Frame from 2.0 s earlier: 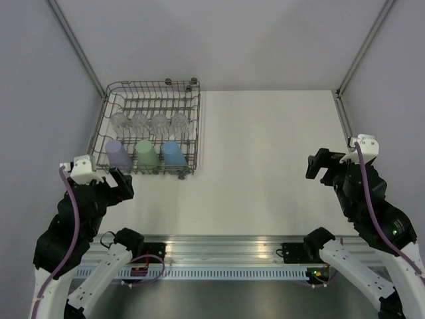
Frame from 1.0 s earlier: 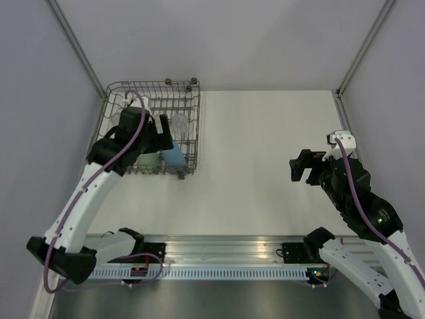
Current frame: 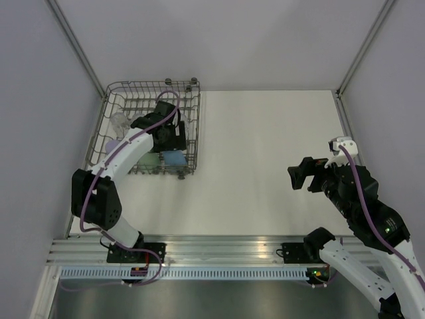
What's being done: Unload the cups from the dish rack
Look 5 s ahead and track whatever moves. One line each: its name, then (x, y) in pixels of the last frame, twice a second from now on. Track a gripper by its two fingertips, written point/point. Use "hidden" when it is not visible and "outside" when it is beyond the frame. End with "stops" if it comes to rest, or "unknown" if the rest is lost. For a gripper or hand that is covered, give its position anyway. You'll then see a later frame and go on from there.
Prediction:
blue plastic cup: (174, 156) (175, 156) (182, 148) (207, 137) (223, 143) (231, 149) (236, 145) (239, 129) (246, 129) (256, 129) (257, 129)
robot's left gripper: (161, 151)/(182, 149) (166, 153)/(181, 151) (161, 139)/(178, 136) (187, 131)/(197, 130) (209, 141)/(209, 139) (218, 147)/(217, 146) (218, 145)/(222, 140) (166, 139)/(187, 133) (146, 160)/(170, 158) (143, 167)/(168, 167) (142, 168)/(167, 167)
robot's right gripper: (289, 167)/(314, 165) (287, 168)/(312, 165) (283, 168)/(307, 165) (266, 166)/(283, 160) (253, 162)/(256, 154) (245, 158)/(245, 154) (245, 152)/(245, 152) (241, 129)/(241, 129) (238, 124)/(238, 124) (250, 129)/(250, 129) (248, 129)/(250, 128)

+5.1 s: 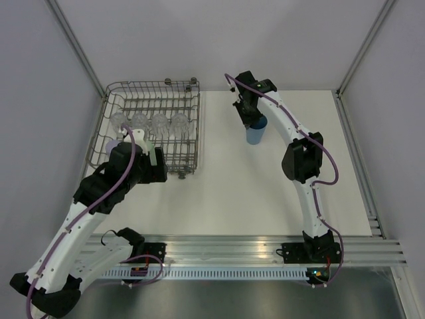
green plastic cup: (147, 156) (147, 156) (147, 156) (147, 156) (147, 156) (148, 156) (149, 152) (156, 141) (185, 135) (215, 136) (223, 136)
robot's left gripper: (141, 168)/(166, 168) (140, 168)/(165, 168) (141, 165)/(167, 163) (133, 157)/(157, 150) (135, 157)/(157, 150) (139, 154)/(154, 149) (140, 153)/(155, 149) (140, 140)/(155, 135) (168, 130)/(177, 128) (196, 137)/(199, 138) (205, 137)/(207, 138)
robot's right gripper: (248, 128)/(250, 127) (245, 124)/(252, 121) (250, 118)/(274, 111) (252, 152)/(270, 144) (254, 168)/(268, 153) (252, 173)/(264, 157) (252, 173)/(264, 156) (251, 169)/(263, 154) (245, 162)/(253, 150) (237, 151)/(237, 138) (240, 142)/(240, 140)

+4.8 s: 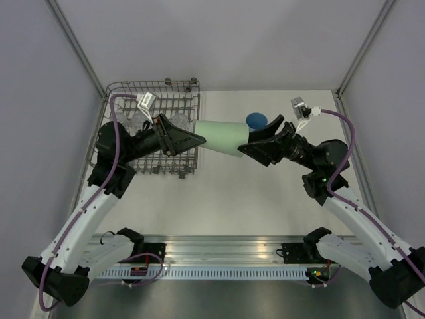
green plastic cup: (222, 138) (224, 134) (251, 114) (280, 117) (291, 126) (289, 129) stops
robot's left gripper: (203, 137)/(205, 138) (205, 137)/(207, 138) (176, 135)/(193, 131) (144, 151)/(168, 148) (137, 166)/(162, 165) (136, 167)/(161, 166) (136, 167)/(161, 165) (135, 167)/(160, 165) (129, 165)/(155, 162) (106, 157)/(129, 144) (104, 151)/(123, 137)
robot's right gripper: (239, 146)/(239, 136) (240, 140)/(240, 140) (254, 118)/(254, 118) (279, 120)/(279, 120) (283, 121)/(283, 121) (280, 125)/(280, 125) (278, 127)/(280, 127) (276, 127)/(283, 125) (280, 106)/(305, 104) (272, 126)/(292, 125) (262, 139)/(277, 134)

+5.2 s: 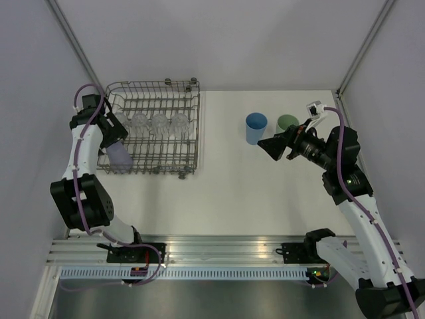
purple plastic cup: (119, 156) (119, 156) (119, 156) (120, 151) (143, 139) (180, 131) (214, 136) (219, 138) (223, 139) (237, 131) (284, 116)
robot's left gripper: (104, 153)/(123, 140) (109, 153)/(122, 144) (109, 153)/(122, 144) (107, 148)/(120, 139) (115, 132)/(128, 122) (166, 133)/(172, 125) (195, 137)/(196, 130) (201, 140)/(200, 134) (203, 139)/(201, 134) (196, 136)/(202, 125) (166, 149)/(184, 146)
robot's right gripper: (259, 141)/(274, 136) (258, 143)/(273, 136) (258, 143)/(273, 135) (259, 142)/(274, 135) (258, 142)/(273, 135) (241, 150)/(249, 143) (241, 147)/(244, 145) (239, 142)/(239, 141) (232, 143)/(232, 143) (239, 130)/(239, 130) (291, 117)/(291, 117)

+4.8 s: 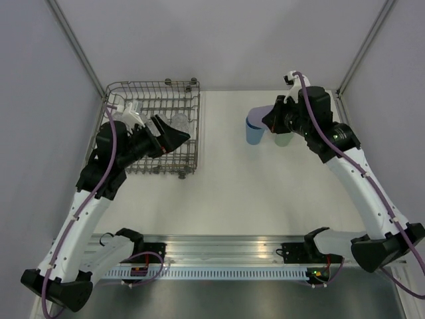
purple plastic cup: (268, 117) (320, 114) (319, 124) (318, 131) stops
robot's left gripper: (173, 141)/(188, 135) (157, 166)/(177, 165) (153, 168)/(174, 168) (152, 168)/(174, 168) (152, 168)/(173, 168) (152, 168)/(173, 168) (152, 168)/(174, 168) (152, 168)/(173, 167) (143, 169)/(166, 167) (140, 151)/(164, 144) (158, 129)/(179, 120)
robot's right gripper: (266, 119)/(266, 119) (312, 110)/(312, 110) (313, 118)/(313, 118) (311, 127)/(311, 127) (309, 131)/(309, 131) (307, 129)/(308, 129) (306, 129)/(309, 129) (310, 121)/(314, 122) (293, 103)/(318, 104) (278, 136)/(297, 138) (278, 147)/(296, 148)

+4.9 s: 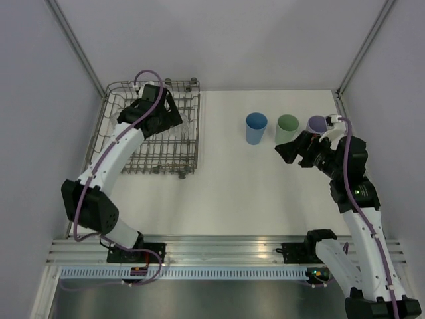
clear glass tumbler: (179, 125) (179, 125) (179, 125) (179, 125) (179, 125) (180, 120) (183, 110) (198, 115) (214, 131) (220, 141) (223, 144)
robot's left gripper: (156, 131)/(177, 121) (168, 117)/(190, 113) (171, 117)/(192, 116) (171, 117)/(191, 116) (173, 121)/(188, 120) (174, 120)/(188, 119) (170, 101)/(185, 99) (182, 105)/(195, 102) (204, 130)/(206, 125) (211, 139)/(211, 135) (210, 143)/(213, 137)
robot's right gripper: (277, 146)/(295, 148) (274, 156)/(291, 154) (272, 159)/(289, 156) (272, 159)/(289, 157) (271, 160)/(288, 158) (271, 161)/(288, 159) (270, 159)/(286, 157) (263, 156)/(268, 155) (245, 152)/(244, 148) (223, 149)/(224, 145) (225, 149)/(225, 149)

